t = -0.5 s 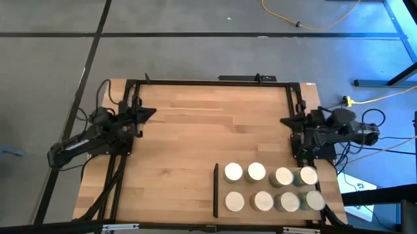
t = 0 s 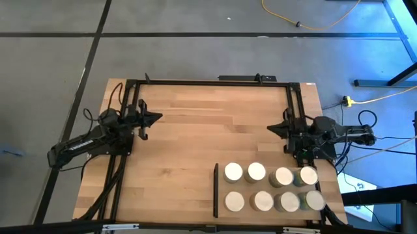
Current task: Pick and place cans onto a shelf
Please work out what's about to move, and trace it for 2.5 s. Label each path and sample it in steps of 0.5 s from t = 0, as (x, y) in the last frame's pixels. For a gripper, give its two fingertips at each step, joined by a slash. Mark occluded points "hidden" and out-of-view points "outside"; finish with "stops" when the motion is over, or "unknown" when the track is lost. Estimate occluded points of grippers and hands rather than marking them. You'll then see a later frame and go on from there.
robot's right gripper: (267, 128)/(267, 128) (261, 136)/(261, 136) stops

